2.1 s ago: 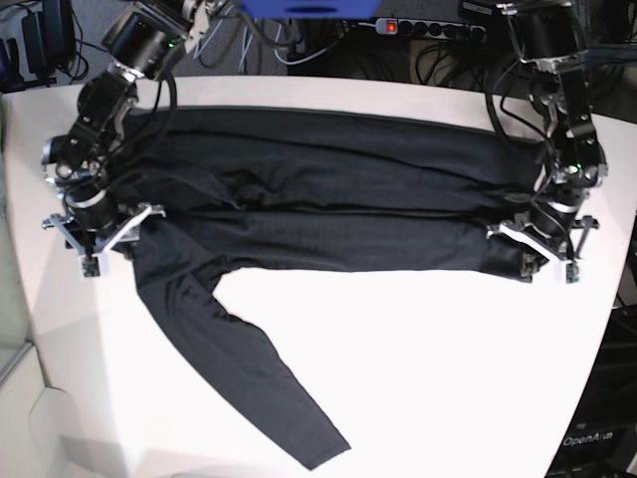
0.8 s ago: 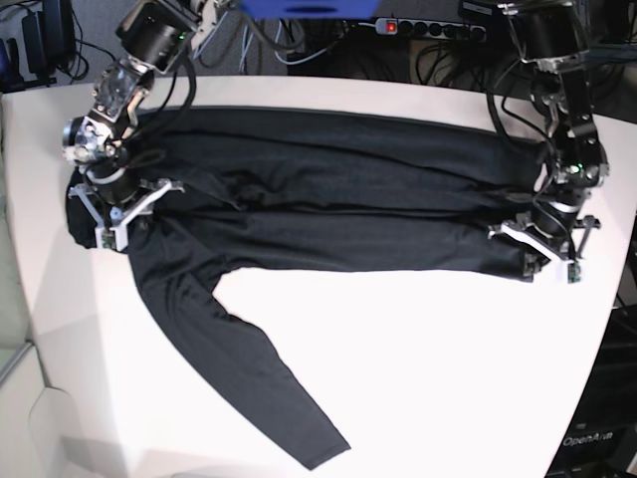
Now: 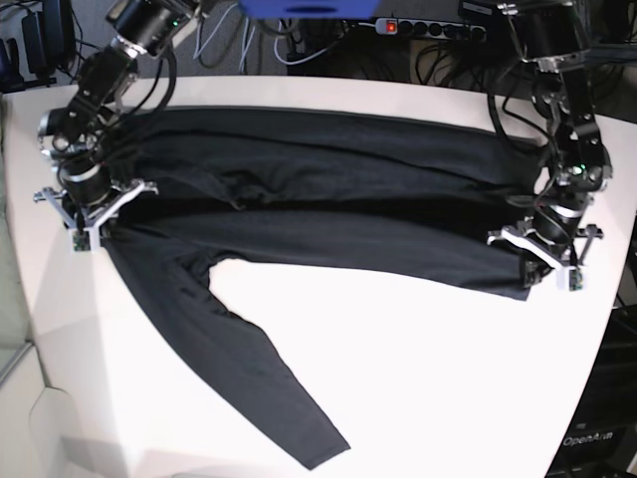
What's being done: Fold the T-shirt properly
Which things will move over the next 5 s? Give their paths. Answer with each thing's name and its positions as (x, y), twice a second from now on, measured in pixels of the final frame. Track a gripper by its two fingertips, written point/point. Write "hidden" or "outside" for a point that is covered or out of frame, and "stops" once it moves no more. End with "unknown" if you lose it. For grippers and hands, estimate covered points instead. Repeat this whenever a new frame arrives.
black long-sleeved T-shirt: (293, 222) (290, 216) (287, 212) (284, 209) (282, 207) (281, 205) stops
robot's left gripper: (527, 282)/(526, 282) (548, 261)/(546, 261) (552, 231)/(551, 231) (542, 202)/(541, 202) (538, 199)/(537, 199) (538, 198)/(537, 198) (538, 198)/(537, 198) (538, 198)/(537, 198) (553, 204)/(525, 207) (552, 205)/(522, 207) (546, 209)/(515, 209)
robot's right gripper: (116, 237)/(114, 237) (113, 220)/(110, 220) (112, 188)/(109, 188) (114, 176)/(112, 176) (116, 168)/(114, 168) (116, 155)/(113, 155) (115, 139)/(112, 139) (125, 136)/(103, 139) (125, 136)/(103, 139) (124, 143)/(102, 145) (118, 153)/(96, 155)

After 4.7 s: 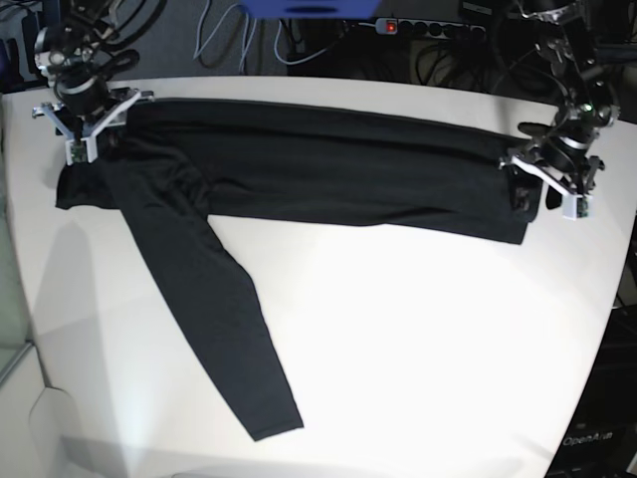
robot's left gripper: (545, 206)/(515, 206) (546, 210)/(516, 210) (545, 210)/(515, 209) (544, 201)/(514, 200) (540, 190)/(511, 191) (544, 175)/(515, 174) (554, 168)/(526, 169) stops
robot's right gripper: (124, 146)/(102, 148) (116, 153)/(94, 155) (68, 190)/(47, 190) (136, 254)/(113, 261) (134, 255)/(113, 264) (142, 281)/(121, 289) (173, 273)/(152, 282) (178, 315)/(157, 324) (201, 335)/(182, 342) (204, 330)/(186, 336) (200, 341)/(182, 347)

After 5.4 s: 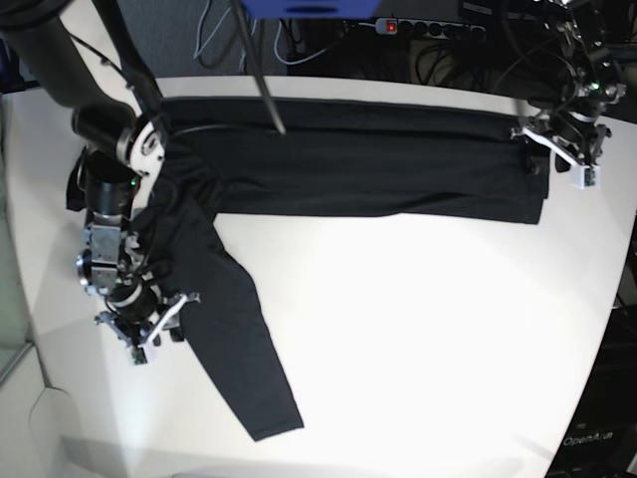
black long-sleeved T-shirt: (285, 196) (285, 196) (285, 196) (285, 196) (287, 194) (293, 189) (299, 183) (304, 178) (308, 173) stops
robot's left gripper: (553, 169)/(525, 170) (553, 172)/(525, 173) (553, 172)/(525, 173) (554, 176)/(525, 176) (554, 175)/(525, 176) (554, 176)/(525, 176) (557, 189)/(528, 189) stops
robot's right gripper: (185, 340)/(165, 343) (194, 322)/(175, 326) (196, 318)/(177, 321) (193, 318)/(187, 319) (189, 310)/(187, 311) (213, 316)/(211, 316) (254, 306)/(252, 308) (293, 271)/(291, 273) (336, 198)/(335, 200) (359, 167)/(358, 169) (387, 150)/(385, 152)

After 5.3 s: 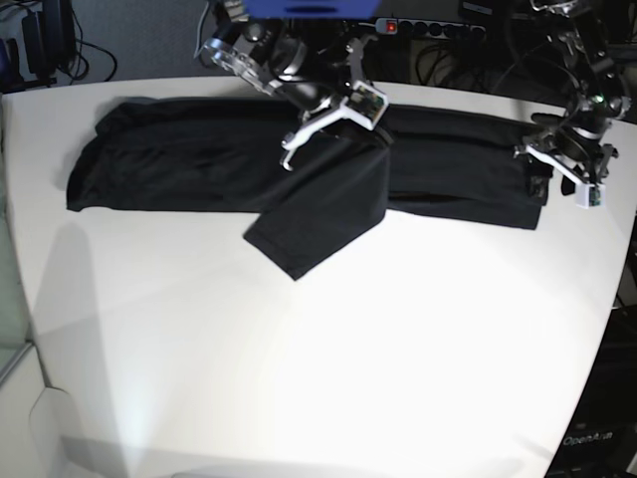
robot's left gripper: (559, 193)/(529, 193) (559, 193)/(529, 192) (559, 193)/(529, 193) (561, 196)/(531, 196) (589, 196)/(559, 198) (576, 179)/(547, 178) (573, 234)/(540, 229) (383, 327)/(354, 296) (283, 280)/(271, 244) (279, 240)/(264, 207) (282, 247)/(263, 217)
robot's right gripper: (395, 134)/(393, 136) (401, 124)/(399, 127) (406, 115)/(394, 135) (385, 138)/(371, 161) (304, 249)/(286, 271) (276, 242)/(255, 261) (262, 255)/(240, 274) (203, 216)/(178, 234) (153, 215)/(125, 225) (155, 227)/(127, 237) (164, 234)/(135, 244)

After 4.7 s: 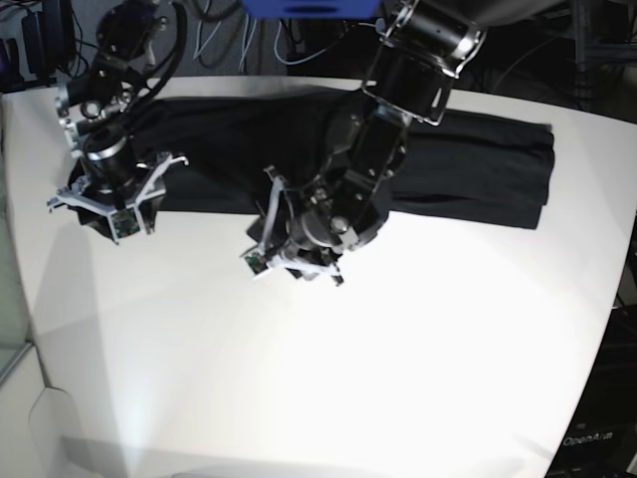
robot's left gripper: (292, 250)/(274, 219) (282, 239)/(260, 212) (276, 240)/(253, 214) (275, 239)/(254, 215) (276, 239)/(275, 238) (254, 259)/(253, 258) (337, 247)/(336, 246) (425, 205)/(423, 205) (472, 183)/(471, 182) (507, 182)/(506, 182) (511, 183)/(509, 183)
robot's right gripper: (155, 230)/(127, 240) (168, 235)/(140, 246) (169, 235)/(140, 246) (169, 235)/(141, 246) (169, 235)/(141, 246) (169, 235)/(141, 246) (168, 235)/(140, 246) (172, 240)/(144, 251) stops

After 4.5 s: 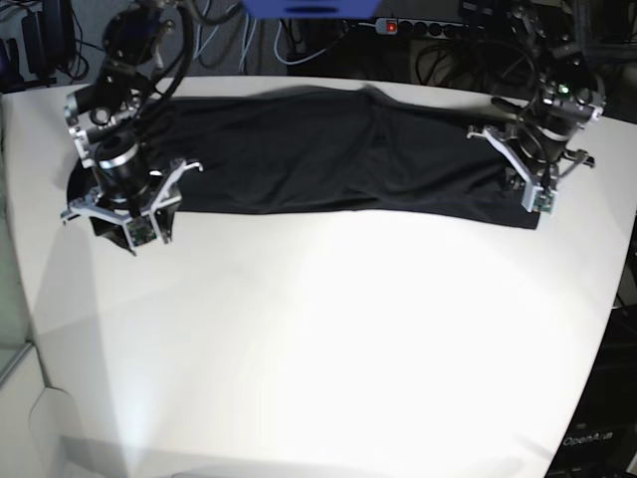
robot's left gripper: (507, 182)/(506, 182) (511, 183)/(509, 183) (525, 175)/(523, 175) (538, 175)/(536, 175) (536, 171)/(535, 170) (557, 170)/(523, 169) (570, 170)/(533, 170) (555, 168)/(520, 169) (548, 175)/(514, 176) (531, 176)/(527, 176) (547, 199)/(542, 199)

